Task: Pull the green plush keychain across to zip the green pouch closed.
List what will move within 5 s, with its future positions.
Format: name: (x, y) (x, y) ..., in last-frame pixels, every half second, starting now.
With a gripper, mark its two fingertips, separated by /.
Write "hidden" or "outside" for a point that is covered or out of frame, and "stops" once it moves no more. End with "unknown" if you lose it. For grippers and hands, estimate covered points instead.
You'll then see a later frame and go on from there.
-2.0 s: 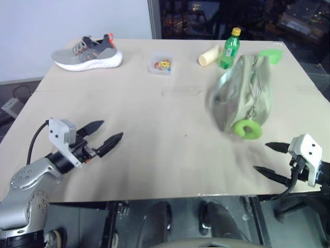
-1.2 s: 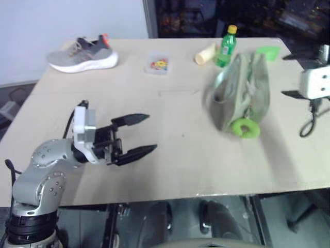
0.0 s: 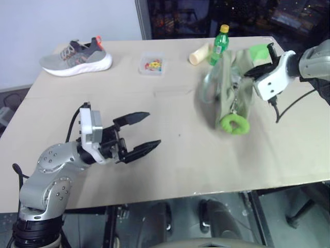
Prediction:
green zippered pouch: (229, 88) (203, 85) (195, 98) (190, 97) (183, 85) (178, 92) (178, 92) (175, 92) (172, 91) (172, 91) (179, 91)
green plush keychain: (235, 125) (173, 95) (163, 121) (159, 117) (141, 80) (135, 97) (134, 96) (129, 79) (144, 62) (153, 69) (159, 68)
left gripper: (150, 113)/(161, 141) (147, 113)/(160, 138) (143, 114)/(157, 138) (135, 116)/(151, 139) (118, 108)/(139, 124) (107, 103)/(128, 114) (123, 93)/(135, 105) (127, 82)/(129, 87) (134, 46)/(141, 67) (115, 47)/(131, 69) (112, 92)/(128, 103)
right gripper: (244, 75)/(247, 78) (206, 64)/(206, 68) (195, 74)/(196, 92) (200, 79)/(199, 84) (181, 71)/(180, 74) (169, 83)/(167, 86) (168, 83)/(167, 86) (166, 82)/(164, 85) (162, 79)/(160, 82) (166, 77)/(164, 84) (187, 74)/(180, 97)

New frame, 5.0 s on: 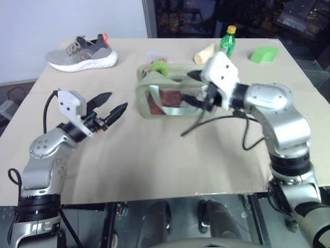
green plush keychain: (159, 68) (159, 68) (159, 68) (159, 68) (159, 68) (159, 68) (165, 58) (184, 42) (237, 82) (230, 102) (222, 100)
left gripper: (112, 92)/(128, 103) (124, 96)/(138, 105) (131, 92)/(145, 101) (134, 92)/(145, 100) (137, 95)/(144, 99) (140, 97)/(143, 99) (139, 97)/(142, 98) (138, 97)/(140, 98) (137, 98)/(140, 99) (138, 99)/(141, 100) (133, 100)/(142, 104)
right gripper: (187, 74)/(180, 97) (203, 114)/(195, 137) (207, 94)/(192, 125) (197, 82)/(183, 110) (179, 69)/(168, 90) (163, 62)/(157, 72) (167, 54)/(162, 61) (183, 40)/(180, 44) (238, 78)/(235, 82) (230, 99)/(227, 102) (231, 96)/(225, 104)

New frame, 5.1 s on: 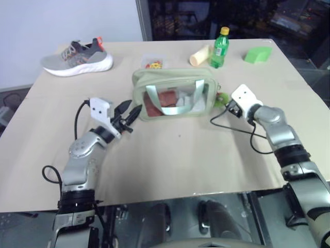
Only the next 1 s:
left gripper: (132, 100)/(142, 104) (120, 102)/(137, 110) (110, 105)/(130, 116)
right gripper: (232, 95)/(224, 105) (239, 110)/(224, 123) (243, 128)/(225, 143)

